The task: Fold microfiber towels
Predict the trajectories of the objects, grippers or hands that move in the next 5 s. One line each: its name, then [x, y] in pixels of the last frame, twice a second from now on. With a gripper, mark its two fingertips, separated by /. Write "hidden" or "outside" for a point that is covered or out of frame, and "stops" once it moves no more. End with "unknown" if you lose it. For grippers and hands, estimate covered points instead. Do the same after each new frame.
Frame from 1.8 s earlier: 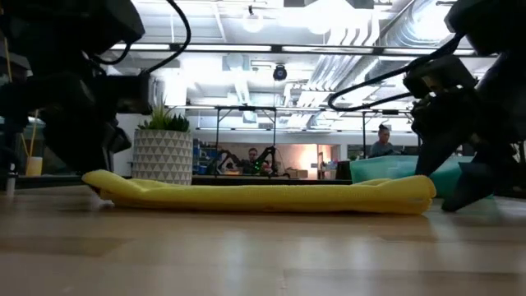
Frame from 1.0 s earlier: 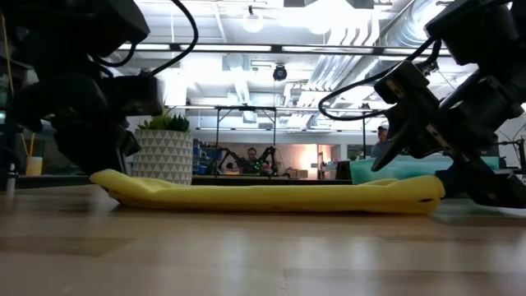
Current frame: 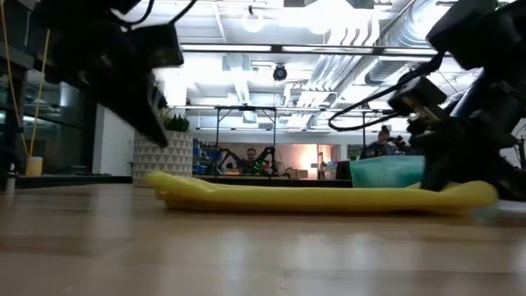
yellow microfiber towel: [321, 198] [376, 188] [385, 179] [356, 174] [321, 179] [314, 184] [306, 187] [299, 188] [291, 190] [282, 185] [278, 181]
robot's left gripper: [166, 149]/[166, 149] [207, 170]/[207, 170] [232, 211]/[232, 211] [239, 205]/[239, 205] [240, 205]/[240, 205] [241, 205]/[241, 205] [214, 176]/[214, 176] [248, 118]/[248, 118] [273, 170]/[273, 170] [261, 176]/[261, 176] [238, 123]/[238, 123]
robot's right gripper: [418, 205]/[421, 207] [452, 163]/[452, 163] [442, 142]/[442, 142] [355, 115]/[355, 115] [279, 134]/[279, 134] [277, 152]/[281, 155] [275, 109]/[297, 135] [329, 141]/[336, 147] [328, 187]/[328, 187] [324, 180]/[324, 180] [323, 181]/[323, 181]

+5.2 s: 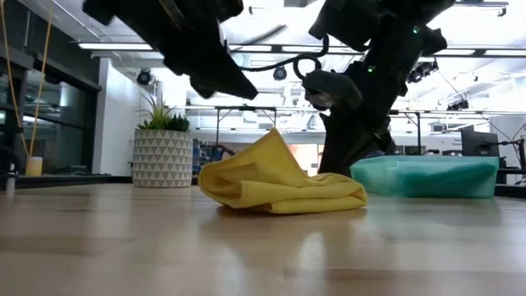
yellow microfiber towel: [278, 182] [278, 182] [277, 187] [275, 192] [275, 192] [275, 192] [273, 192] [267, 189] [266, 188] [281, 178] [328, 141]
robot's left gripper: [256, 100]/[256, 100] [277, 156]/[277, 156] [266, 178]/[266, 178] [226, 222]/[226, 222] [209, 229]/[209, 229] [210, 225]/[210, 225] [211, 225]/[211, 225] [212, 225]/[212, 225] [212, 225]/[212, 225] [211, 205]/[211, 205] [198, 44]/[198, 44]
robot's right gripper: [322, 181]/[322, 181] [318, 179]/[318, 179] [318, 179]/[318, 179] [318, 140]/[318, 140] [339, 151]/[358, 166] [326, 155]/[357, 195] [303, 171]/[333, 213] [272, 179]/[304, 223] [277, 187]/[300, 218] [291, 195]/[292, 197] [347, 113]/[347, 113]

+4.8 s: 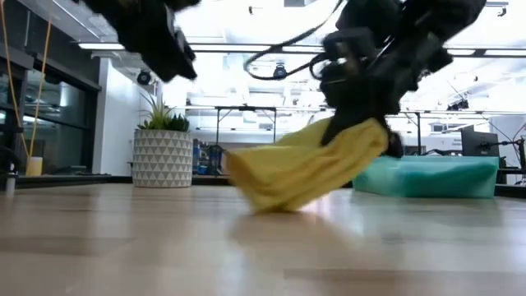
yellow microfiber towel: [303, 165] [366, 104] [361, 136] [393, 146] [417, 153] [425, 155] [432, 155] [432, 155] [432, 155] stops
robot's left gripper: [197, 90]/[197, 90] [196, 23]/[196, 22] [201, 39]/[201, 39] stops
robot's right gripper: [318, 152]/[319, 152] [373, 91]/[373, 91] [367, 120]/[367, 120] [412, 142]/[412, 142] [427, 150]/[427, 150] [437, 155]/[450, 153] [424, 128]/[443, 127] [393, 148]/[411, 149] [390, 173]/[408, 172] [397, 189]/[412, 187] [400, 170]/[402, 170]

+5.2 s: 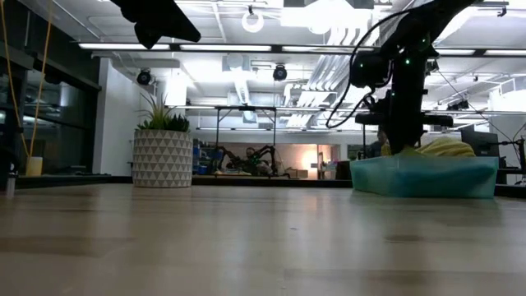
yellow microfiber towel: [427, 156] [420, 158] [417, 159] stops
robot's left gripper: [200, 40]/[200, 40] [200, 40]/[200, 40] [199, 41]/[199, 41] [197, 45]/[197, 45] [197, 45]/[197, 45] [198, 45]/[198, 45] outside outside [150, 9]/[150, 9] [136, 82]/[136, 82] [135, 83]/[135, 83]
robot's right gripper: [398, 164]/[399, 164] [385, 161]/[386, 161] [378, 164]/[390, 165] [406, 138]/[423, 137] [414, 161]/[427, 157] [410, 146]/[423, 143] [346, 45]/[351, 53] [333, 4]/[333, 4] outside outside [393, 5]/[393, 5]

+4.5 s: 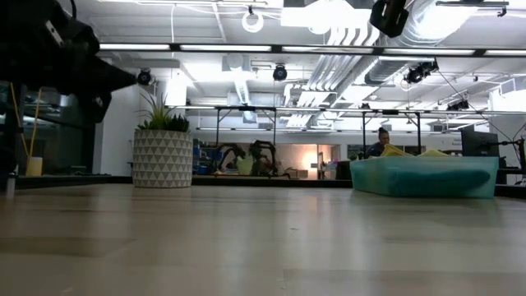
robot's right gripper: outside [393, 5]/[393, 5] [437, 33]/[437, 33] [438, 54]/[438, 54] stops

